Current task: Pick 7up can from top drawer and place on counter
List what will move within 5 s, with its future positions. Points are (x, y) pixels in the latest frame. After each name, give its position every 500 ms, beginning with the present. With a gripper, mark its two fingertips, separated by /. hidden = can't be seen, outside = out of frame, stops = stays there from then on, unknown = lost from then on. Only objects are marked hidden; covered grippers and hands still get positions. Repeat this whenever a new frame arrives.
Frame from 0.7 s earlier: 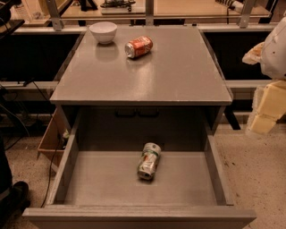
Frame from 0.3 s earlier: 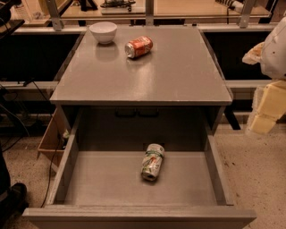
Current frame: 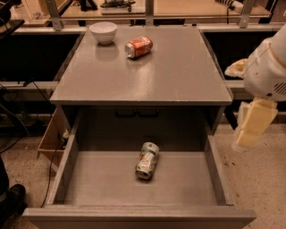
robot gripper with yellow fingers: (226, 73)/(236, 149) (197, 95)/(216, 166) (177, 111)/(202, 175) (173, 112)/(200, 176) (164, 116)/(193, 175) (158, 121)/(189, 174) (151, 126)/(184, 175) (143, 133)/(176, 176) (140, 142)/(166, 176) (141, 150)/(158, 173) (145, 144)/(160, 166)

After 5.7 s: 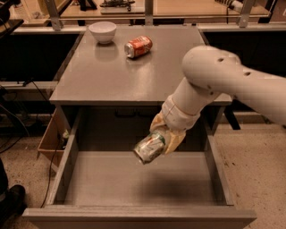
white and green 7up can: (152, 145) (158, 124) (163, 98) (165, 77) (168, 66) (167, 71) stops
robot gripper with yellow fingers: (151, 130)/(165, 154) (158, 109)/(170, 135) (164, 82)/(175, 109) (167, 64)/(174, 89) (171, 55)/(174, 79) (170, 62)/(171, 83) (170, 64)/(169, 84) (170, 62)/(168, 84) (174, 51)/(168, 90) (173, 47)/(172, 91) (180, 44)/(180, 93)

